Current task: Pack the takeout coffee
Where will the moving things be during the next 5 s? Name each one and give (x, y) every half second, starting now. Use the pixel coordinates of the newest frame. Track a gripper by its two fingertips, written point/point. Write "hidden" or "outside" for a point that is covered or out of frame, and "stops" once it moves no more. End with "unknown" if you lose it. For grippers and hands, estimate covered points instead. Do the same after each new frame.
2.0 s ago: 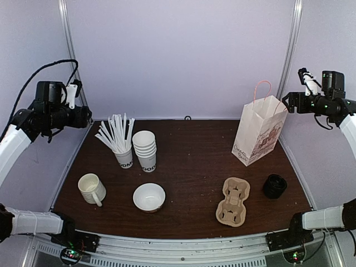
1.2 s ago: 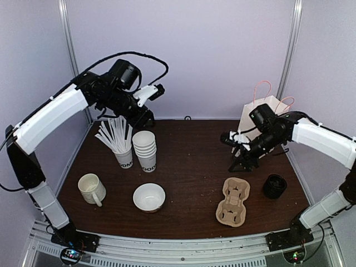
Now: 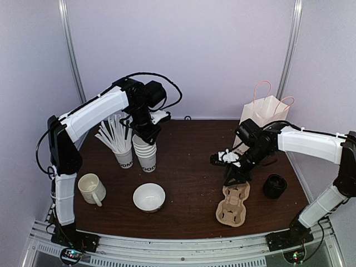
stack of white paper cups: (145, 151) (145, 151) (146, 152) (152, 140) (154, 133) stops
white paper coffee cup: (145, 145) (145, 145) (145, 146) (151, 134) (154, 127) (165, 107) (193, 147) (197, 175) hidden (198, 184) (198, 184)
robot's left gripper: (149, 142)/(152, 144) (150, 143)/(151, 144) (150, 143)/(150, 143) (155, 127)/(155, 127) (159, 120)/(159, 120) (169, 99)/(170, 99) (190, 148)/(190, 149) (197, 178)/(197, 179) (198, 186)/(198, 187) (199, 183)/(199, 194) (203, 155)/(206, 178)
robot's right gripper: (225, 186)/(224, 178) (225, 185)/(224, 178) (225, 185)/(224, 178) (225, 185)/(224, 179) (225, 185)/(225, 179) (227, 178)/(227, 172) (250, 159)/(251, 154) (266, 171)/(270, 163) (276, 183)/(286, 168) (274, 184)/(284, 172) (272, 185)/(282, 173)

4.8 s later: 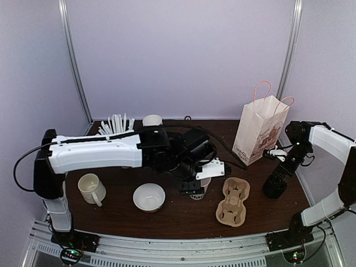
black plastic cup lid: (276, 182) (276, 182) (276, 182) (276, 182) (276, 182) (276, 182) (276, 180) (276, 172) (267, 159) (252, 143) (238, 127)
robot's left gripper: (200, 169)/(201, 190) (206, 156)/(211, 182) (208, 156)/(213, 182) (208, 157)/(213, 182) (208, 158)/(212, 184) (206, 157)/(211, 182) (205, 156)/(210, 181) (205, 156)/(211, 181) (200, 141)/(209, 170) (215, 114)/(227, 146) (221, 113)/(234, 143)
robot's right gripper: (273, 185)/(282, 173) (272, 186)/(281, 174) (272, 189)/(281, 177) (271, 188)/(280, 177) (271, 189)/(281, 177) (273, 190)/(279, 176) (272, 191)/(276, 184) (273, 186)/(274, 184) (254, 146)/(254, 145) (240, 120)/(240, 121) (239, 122)/(238, 122)

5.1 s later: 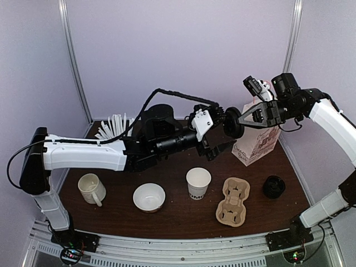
black plastic cup lid: (234, 123) (233, 123) (225, 131) (206, 150) (199, 167) (198, 175) (197, 177) stops
robot's left gripper: (221, 112)/(235, 141) (223, 113)/(235, 137) (215, 121)/(224, 143) (198, 140)/(204, 161) (194, 158)/(198, 177) (195, 163)/(199, 183) (191, 157)/(196, 181) (158, 123)/(176, 141) (133, 113)/(157, 122) (131, 115)/(155, 124) (130, 115)/(154, 124)
robot's right gripper: (238, 122)/(237, 122) (238, 123)/(237, 123) (246, 128)/(242, 124) (238, 152)/(243, 145) (236, 156)/(242, 149) (235, 158)/(242, 151) (233, 165)/(238, 155) (210, 179)/(206, 158) (201, 186)/(194, 166) (197, 187)/(191, 167) (198, 187)/(192, 168)

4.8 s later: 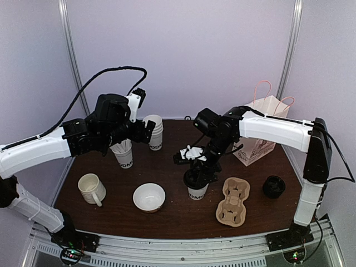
robot's left gripper: (130, 115)/(154, 124) (131, 115)/(155, 125) (132, 116)/(155, 125) (138, 122)/(161, 132) (168, 149)/(183, 154) (180, 161)/(193, 164) (184, 168)/(194, 169) (186, 171)/(195, 172) (186, 172)/(194, 173) (186, 170)/(196, 171) (182, 159)/(193, 162)
robot's right gripper: (198, 187)/(192, 169) (198, 185)/(193, 167) (200, 183)/(195, 165) (202, 184)/(197, 164) (215, 165)/(219, 157) (213, 181)/(217, 180) (211, 178)/(214, 179) (209, 180)/(211, 181) (209, 180)/(211, 182) (210, 174)/(214, 175) (210, 170)/(214, 169)

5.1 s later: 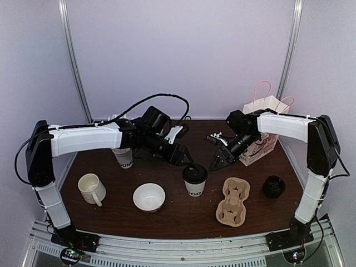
robot's left gripper: (181, 160)/(192, 163) (182, 165)/(192, 167) (183, 166)/(193, 167) (189, 158)/(198, 161) (185, 166)/(194, 168) (182, 155)/(191, 158) (184, 156)/(191, 155) (186, 163)/(192, 161) (186, 165)/(191, 164) stops
robot's right gripper: (211, 170)/(214, 169) (210, 169)/(213, 169) (209, 171)/(213, 171) (208, 168)/(212, 167) (203, 162)/(207, 162) (216, 160)/(221, 158) (210, 180)/(214, 180) (203, 179)/(207, 178) (203, 182)/(208, 181) (204, 175)/(209, 176) (207, 179)/(211, 179)

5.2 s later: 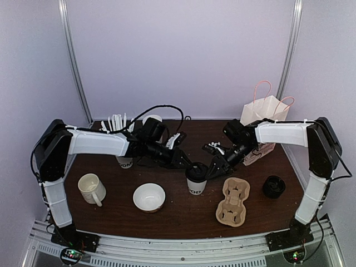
white paper coffee cup: (196, 179) (195, 178) (195, 177) (194, 176) (194, 176) (194, 175) (205, 173) (234, 170) (263, 166) (280, 163) (276, 160)
black plastic cup lid: (197, 172) (196, 171) (195, 170) (195, 169) (195, 169) (195, 168) (206, 166) (236, 162) (266, 158) (284, 154) (280, 152)
robot's left gripper: (187, 167)/(191, 167) (186, 168)/(190, 168) (181, 167)/(188, 168) (180, 149)/(190, 152) (153, 126)/(170, 133) (147, 133)/(164, 140) (147, 134)/(164, 140) (147, 133)/(164, 141) (148, 137)/(164, 144) (151, 139)/(167, 146) (151, 138)/(167, 145)
robot's right gripper: (207, 179)/(211, 179) (207, 179)/(211, 180) (206, 172)/(212, 171) (208, 163)/(214, 159) (198, 168)/(202, 150) (194, 175)/(196, 157) (194, 173)/(196, 157) (222, 152)/(226, 137) (267, 154)/(276, 144) (279, 156)/(289, 149) (274, 154)/(284, 148)

